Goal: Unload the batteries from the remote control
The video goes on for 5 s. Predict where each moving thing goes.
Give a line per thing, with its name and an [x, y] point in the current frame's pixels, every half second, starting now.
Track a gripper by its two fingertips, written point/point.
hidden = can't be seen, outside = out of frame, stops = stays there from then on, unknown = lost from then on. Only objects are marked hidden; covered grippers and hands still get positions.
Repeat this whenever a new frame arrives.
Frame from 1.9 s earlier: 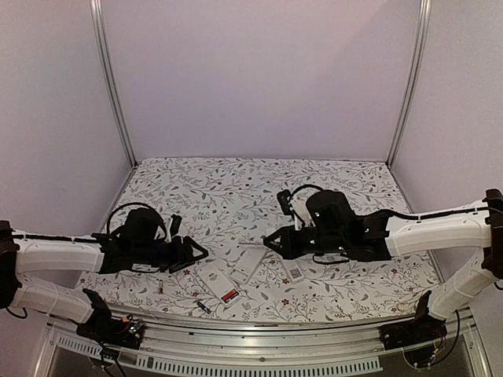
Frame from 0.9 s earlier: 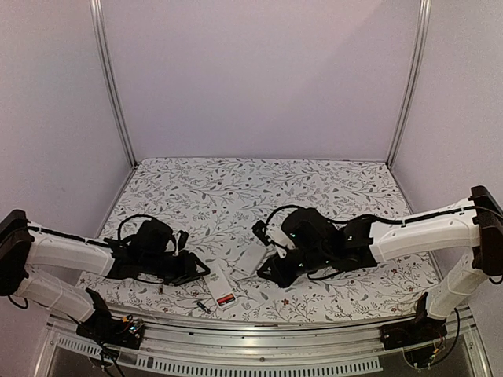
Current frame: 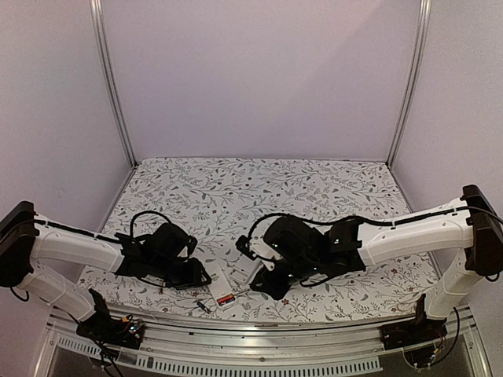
black battery: [226, 302] [226, 302] [226, 302] [226, 302] [226, 302] [225, 301] [220, 301] [217, 299] stops
robot's left gripper: [201, 283]/[211, 281] [203, 282]/[211, 281] [205, 281]/[212, 280] [205, 281]/[213, 280] [206, 281]/[213, 280] [207, 280]/[214, 279] [208, 282]/[215, 281] [211, 286]/[217, 284] stops

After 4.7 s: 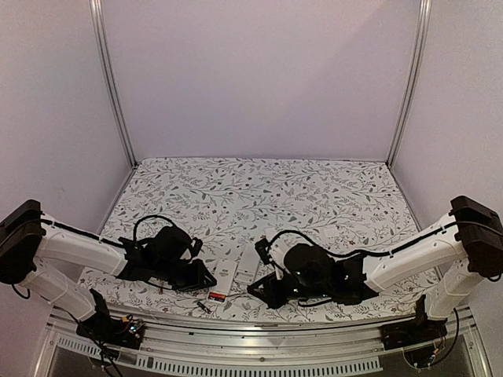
thin clear-handled screwdriver: [247, 293] [242, 287] [237, 281] [240, 283] [244, 285] [244, 289] [240, 291] [240, 283] [243, 282] [244, 286] [242, 288]
robot's right gripper: [249, 288]/[252, 287] [246, 282]/[249, 281] [240, 275]/[242, 274] [249, 278]/[251, 277] [250, 281]/[253, 279] [247, 283]/[250, 281] [242, 290]/[244, 288] [243, 277]/[246, 276] [246, 276]/[249, 274] [245, 282]/[248, 281] [243, 283]/[246, 282]

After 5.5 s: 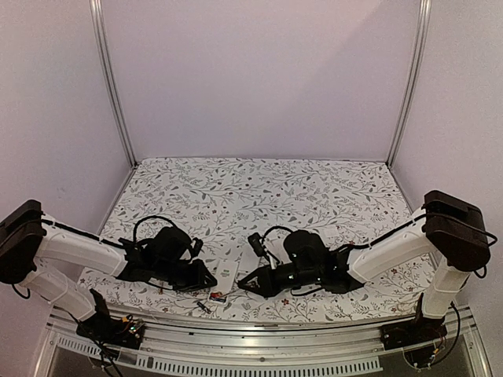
red battery: [217, 295] [218, 295] [218, 295] [218, 295] [218, 295] [215, 292] [212, 294] [212, 293] [211, 292] [209, 291] [188, 288]
thin clear-handled screwdriver: [238, 289] [238, 289] [245, 284] [248, 284] [244, 287] [240, 284] [239, 286] [237, 285] [232, 283] [227, 280] [227, 279]
robot's left gripper: [213, 285]/[217, 284] [213, 285]/[217, 284] [213, 285]/[217, 284] [213, 285]/[217, 284] [213, 285]/[217, 284] [213, 285]/[217, 284] [213, 285]/[217, 284] [207, 286]/[215, 284] [193, 272]/[204, 269] [186, 266]/[196, 263] [186, 265]/[197, 261]
robot's right gripper: [240, 285]/[242, 284] [241, 285]/[243, 284] [248, 278]/[251, 277] [250, 279]/[252, 278] [244, 283]/[247, 282] [242, 279]/[245, 279] [241, 281]/[243, 281] [240, 281]/[242, 280] [236, 280]/[238, 280] [229, 275]/[231, 274] [229, 270]/[231, 270]

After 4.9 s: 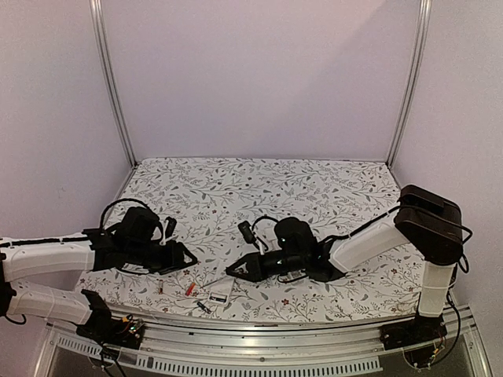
red battery: [190, 288] [174, 284] [167, 281] stops
black battery: [218, 299] [218, 299] [217, 299] [216, 299] [226, 301] [251, 306] [255, 303] [258, 301] stops
thin clear-handled screwdriver: [225, 278] [241, 284] [242, 284] [238, 282] [239, 281] [239, 281] [256, 263] [288, 250] [328, 243] [321, 258] [321, 258]
robot's left gripper: [186, 264]/[197, 261] [201, 275]/[211, 273] [210, 285]/[218, 283] [216, 283]/[222, 282] [217, 282]/[223, 281] [217, 282]/[223, 281] [208, 261]/[220, 259] [158, 201]/[176, 193] [141, 200]/[161, 194] stops
robot's right gripper: [228, 271]/[230, 271] [246, 279]/[248, 278] [244, 280]/[246, 279] [240, 279]/[242, 279] [241, 278]/[243, 279] [241, 278]/[242, 279] [245, 263]/[247, 263] [309, 235]/[311, 235] [330, 238]/[333, 239] [332, 246]/[342, 252] [309, 241]/[329, 245]

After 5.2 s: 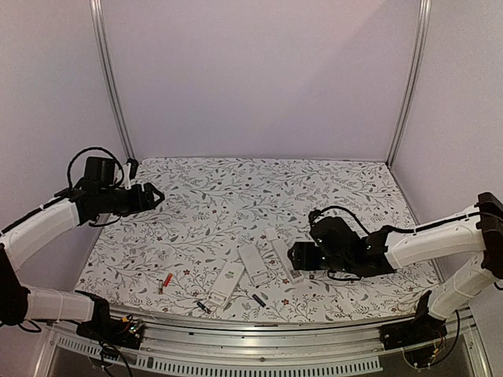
long slim white remote: [288, 261] [288, 261] [287, 261] [287, 261] [276, 253] [266, 250] [262, 252] [260, 253] stops
white battery cover: hidden hidden hidden hidden hidden [257, 239] [253, 242] [251, 243] [249, 242] [248, 241] [250, 245]
robot's left gripper: [145, 203]/[164, 197] [145, 205]/[165, 199] [146, 205]/[165, 199] [157, 209]/[176, 205] [213, 215]/[230, 217] [238, 232]/[254, 234] [240, 236]/[252, 238] [243, 235]/[250, 236] [244, 234]/[249, 234] [242, 232]/[246, 232] [236, 230]/[243, 230]
robot's right gripper: [289, 253]/[312, 253] [285, 268]/[304, 264] [284, 273]/[300, 268] [285, 271]/[296, 268] [279, 260]/[289, 256] [266, 261]/[276, 254] [263, 265]/[272, 258] [263, 266]/[271, 259] [264, 268]/[273, 261] [262, 268]/[271, 260] [264, 271]/[273, 264]

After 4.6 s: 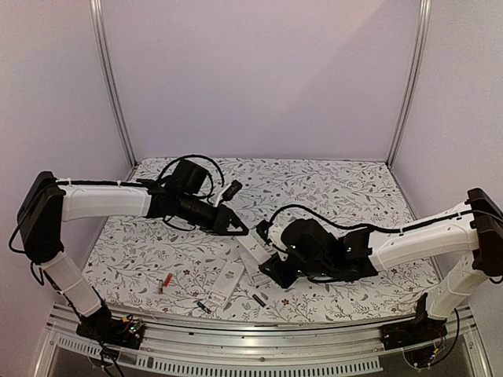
long slim white remote: [258, 252] [260, 256] [260, 256] [260, 256] [260, 256] [261, 257] [264, 262] [265, 264] [265, 264] [265, 263] [272, 262]
white battery cover: [248, 241] [250, 246] [250, 246] [250, 246] [250, 246] [250, 246] [249, 247] [226, 236] [200, 227] [193, 240] [193, 240]
robot's left gripper: [242, 231]/[246, 231] [235, 229]/[243, 230] [235, 232]/[243, 232] [239, 237]/[243, 237] [240, 238]/[244, 238] [241, 241]/[244, 241] [242, 240]/[243, 240] [233, 227]/[233, 227] [198, 222]/[198, 222] [194, 235]/[199, 232] [190, 224]/[207, 222]
robot's right gripper: [262, 268]/[271, 260] [265, 273]/[274, 265] [265, 273]/[274, 266] [265, 273]/[274, 266] [265, 274]/[274, 267] [266, 274]/[275, 267] [268, 277]/[277, 270] [271, 280]/[280, 273] [272, 280]/[281, 273] [272, 279]/[281, 272] [274, 275]/[284, 269]

